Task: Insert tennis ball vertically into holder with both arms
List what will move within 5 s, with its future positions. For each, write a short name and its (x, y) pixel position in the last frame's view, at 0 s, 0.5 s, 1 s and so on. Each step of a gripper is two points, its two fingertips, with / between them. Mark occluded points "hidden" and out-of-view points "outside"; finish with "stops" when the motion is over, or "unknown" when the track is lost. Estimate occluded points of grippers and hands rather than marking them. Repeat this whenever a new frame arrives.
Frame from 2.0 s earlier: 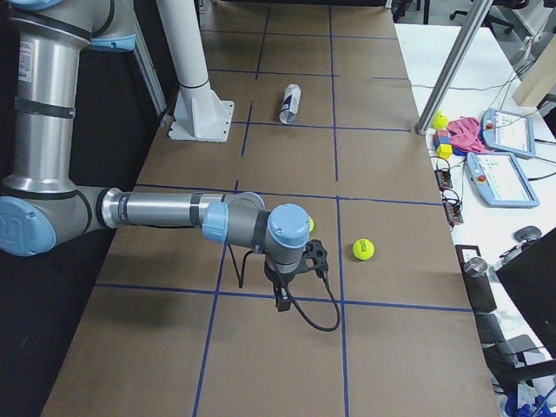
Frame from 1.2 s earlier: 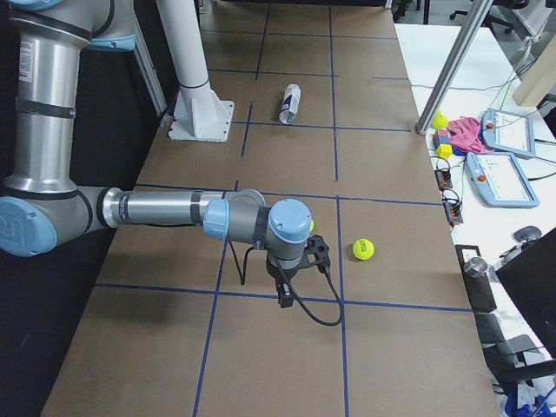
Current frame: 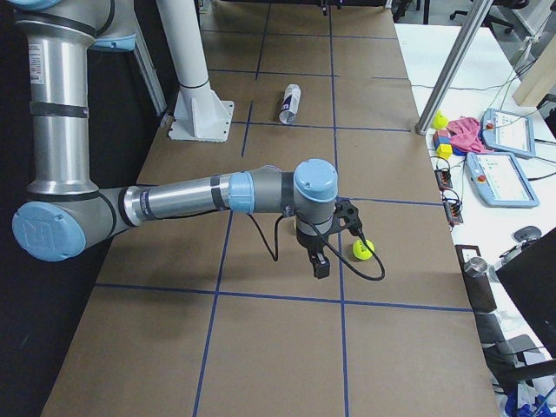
robot's left gripper: (339, 10)/(327, 16) (336, 40)/(319, 44) (325, 64)/(307, 68) (313, 76)/(294, 81) (306, 86)/(287, 89) (303, 98)/(284, 100) (300, 103)/(281, 105) (299, 106)/(281, 109) (300, 111)/(282, 114) stops
robot's right gripper: (306, 245)/(318, 274) (304, 249)/(315, 278) (302, 250)/(313, 280) stops

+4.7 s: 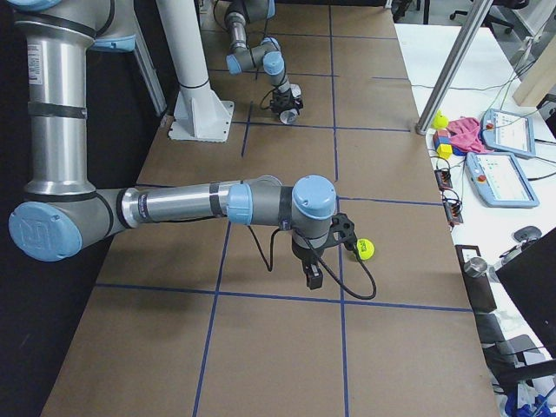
clear tennis ball can: (290, 103) (293, 103) (296, 101) (299, 93) (302, 86) (306, 90) (309, 94) (309, 101) stops
robot's left gripper: (300, 113)/(283, 116) (300, 114)/(285, 117) (306, 105)/(290, 110) (313, 95)/(297, 102) (316, 80)/(299, 86) (317, 76)/(300, 81) (321, 85)/(306, 90) (321, 92)/(306, 95) stops
robot's right gripper: (301, 253)/(311, 283) (301, 253)/(311, 283) (301, 254)/(311, 284) (305, 262)/(316, 292) (310, 255)/(323, 284) (310, 231)/(320, 261) (309, 219)/(318, 248) (309, 214)/(318, 242) (309, 210)/(318, 237) (313, 203)/(322, 229) (310, 201)/(318, 227)

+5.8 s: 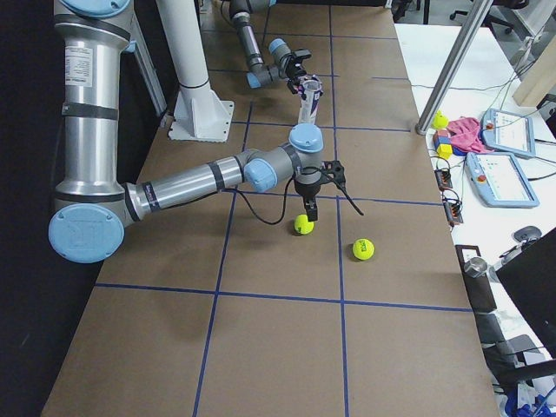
yellow tennis ball: (303, 224) (303, 224) (303, 224) (303, 224) (303, 225) (305, 211) (307, 182) (310, 143) (311, 115) (312, 88) (315, 72)
robot's right gripper: (306, 198)/(312, 220) (308, 206)/(314, 227) (305, 207)/(311, 228) (302, 218)/(308, 238) (303, 218)/(309, 236) (305, 212)/(310, 226) (308, 178)/(312, 192) (312, 138)/(315, 151) (311, 99)/(311, 112) (312, 78)/(312, 90) (319, 68)/(318, 79)

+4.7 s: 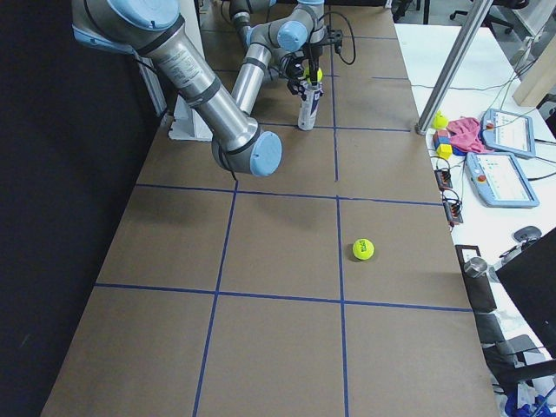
yellow tennis ball: (313, 75) (317, 70) (317, 71) (315, 74) (307, 108) (304, 122) (304, 122) hidden hidden hidden hidden
robot's right gripper: (315, 73)/(315, 85) (321, 67)/(320, 77) (320, 71)/(319, 81) (318, 72)/(316, 83) (315, 67)/(313, 81) (312, 69)/(310, 85) (320, 81)/(320, 97) (335, 109)/(338, 125) (346, 147)/(356, 165) (359, 179)/(372, 198) (361, 213)/(375, 233)

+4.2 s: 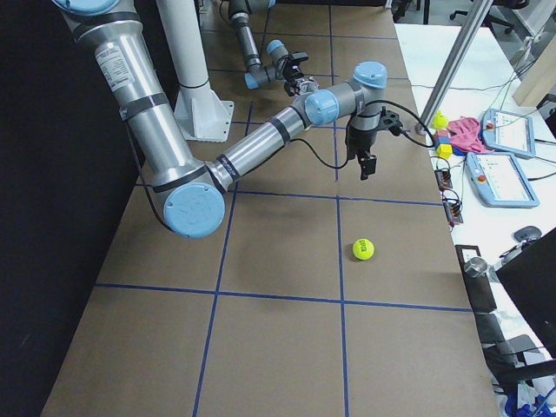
yellow tennis ball with black logo: (363, 249) (363, 249) (363, 249) (363, 249) (363, 249) (366, 246) (369, 243) (369, 228) (361, 176) (352, 130) (333, 107)
robot's right gripper: (352, 161)/(364, 180) (361, 195)/(375, 215) (361, 224)/(375, 245) (355, 232)/(368, 253) (352, 239)/(365, 259) (352, 243)/(365, 262) (357, 243)/(367, 257) (367, 228)/(377, 241) (368, 178)/(374, 192) (344, 118)/(347, 132) (325, 87)/(325, 99)

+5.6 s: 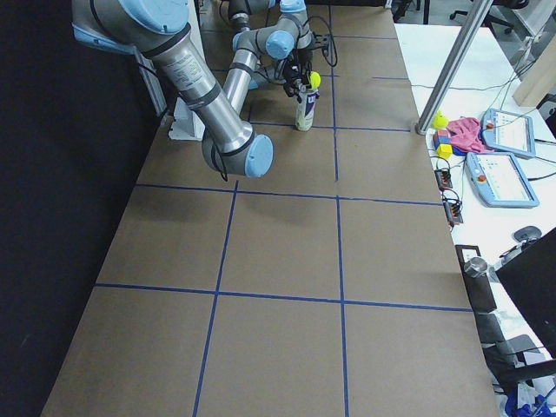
yellow tennis ball with black logo: (311, 80) (309, 86) (307, 94) (305, 103) (304, 109) stops
robot's left gripper: (319, 97)/(303, 102) (319, 97)/(303, 102) (319, 97)/(303, 102) (319, 95)/(303, 99) (319, 86)/(301, 90) (320, 75)/(301, 78) (323, 72)/(306, 77) (331, 62)/(314, 70) (344, 52)/(328, 62) (357, 36)/(343, 49) (358, 15)/(346, 25)
robot's right gripper: (310, 77)/(309, 88) (309, 73)/(307, 85) (307, 68)/(306, 84) (309, 64)/(307, 80) (317, 69)/(316, 86) (323, 73)/(323, 91) (334, 96)/(338, 114) (341, 131)/(350, 150) (337, 178)/(351, 200) (310, 234)/(323, 262) (284, 263)/(292, 294)

